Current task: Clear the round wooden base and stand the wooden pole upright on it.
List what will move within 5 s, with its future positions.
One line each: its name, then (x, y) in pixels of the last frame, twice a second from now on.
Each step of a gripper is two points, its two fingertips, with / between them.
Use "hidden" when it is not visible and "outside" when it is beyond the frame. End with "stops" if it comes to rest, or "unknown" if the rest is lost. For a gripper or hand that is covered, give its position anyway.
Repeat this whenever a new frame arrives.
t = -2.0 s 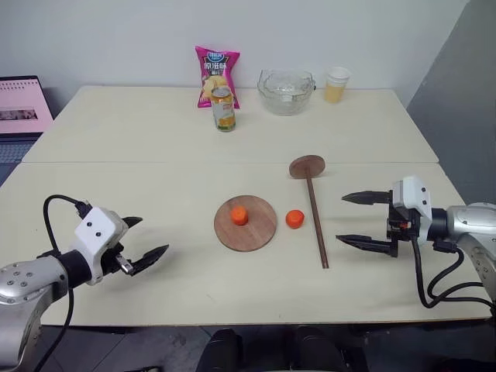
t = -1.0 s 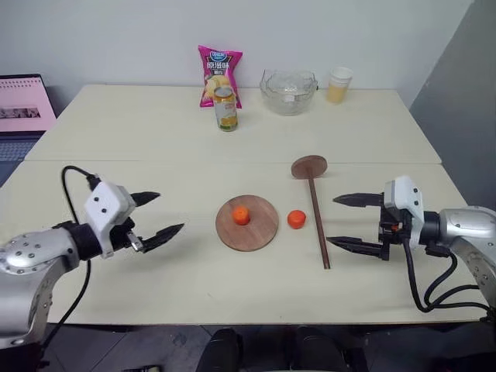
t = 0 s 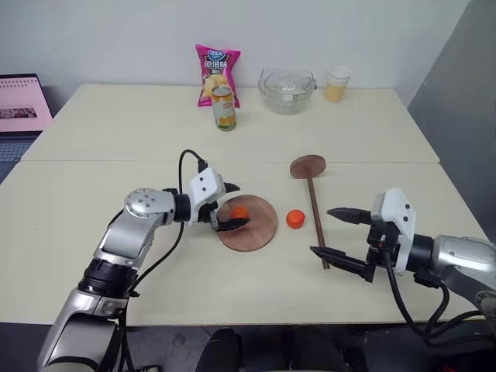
orange mandarin: (239, 215) (239, 215) (210, 203) (133, 194) (88, 213) (93, 218) (93, 219) stops
red-orange mandarin: (295, 219) (295, 219) (295, 219) (295, 219) (295, 219) (295, 219) (295, 219) (295, 219) (295, 219) (297, 219) (281, 202)
left gripper: (240, 188)/(251, 219) (245, 202)/(254, 226) (217, 194)/(225, 206) (136, 187)/(148, 192) (86, 205)/(103, 204) (119, 206)/(139, 210) (199, 195)/(213, 215) (265, 193)/(275, 222) (293, 209)/(301, 237) (301, 210)/(310, 232) (283, 194)/(291, 208)
right gripper: (326, 212)/(309, 247) (326, 212)/(310, 249) (313, 209)/(301, 249) (286, 202)/(280, 247) (269, 197)/(267, 245) (280, 200)/(277, 246) (310, 205)/(302, 247) (339, 213)/(326, 250) (347, 215)/(331, 251) stops

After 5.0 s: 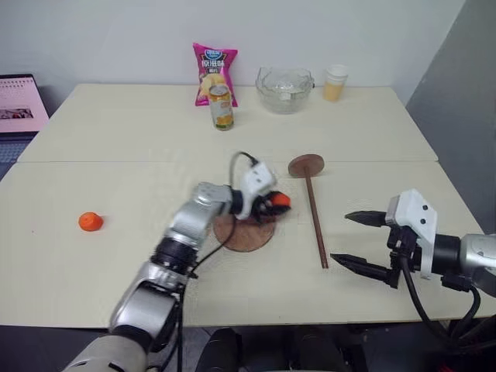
orange mandarin: (91, 222) (91, 222) (98, 217) (95, 219) (94, 219) (90, 221) (89, 222) (87, 223) hidden (80, 225) hidden
red-orange mandarin: (281, 202) (108, 163) (91, 193) (102, 201) (103, 202) hidden (97, 204) (96, 204) (93, 205) stops
wooden pole with round disc top: (312, 197) (312, 197) (316, 198) (315, 197) (314, 197) (312, 196) (312, 196) (312, 197) (294, 162) (252, 125) (230, 136)
left gripper: (283, 194)/(291, 208) (109, 159)/(122, 160) (91, 188)/(105, 188) (87, 188)/(117, 184) (130, 179)/(156, 209) (188, 208)/(200, 249) (207, 216)/(216, 258) (214, 214)/(223, 257) (194, 217)/(206, 258) (164, 219)/(181, 256) (170, 218)/(186, 256)
right gripper: (344, 216)/(330, 255) (307, 212)/(303, 257) (271, 199)/(270, 246) (274, 199)/(272, 245) (304, 195)/(295, 231) (313, 183)/(290, 201) (316, 179)/(296, 192) (312, 182)/(301, 192) (289, 158)/(282, 166) (244, 134)/(238, 141) (220, 146)/(215, 154)

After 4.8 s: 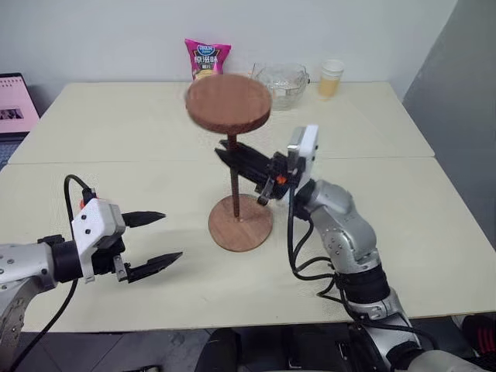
wooden pole with round disc top: (231, 132) (229, 143) (228, 151) (227, 155) (225, 157) (222, 158) (222, 160) (224, 159) stops
left gripper: (166, 215)/(183, 253) (177, 222)/(191, 260) (183, 223)/(196, 262) (184, 222)/(197, 261) (185, 222)/(197, 261) (186, 222)/(198, 261) (186, 221)/(198, 260) (187, 220)/(199, 259) (188, 219)/(200, 257) (187, 215)/(200, 252) (185, 205)/(200, 241)
right gripper: (220, 141)/(215, 150) (221, 153)/(215, 160) (222, 161)/(215, 167) (222, 165)/(214, 171) (220, 167)/(213, 173) (217, 168)/(211, 174) (217, 170)/(212, 175) (219, 169)/(213, 175) (221, 168)/(213, 175) (228, 171)/(215, 182) (238, 175)/(224, 194)

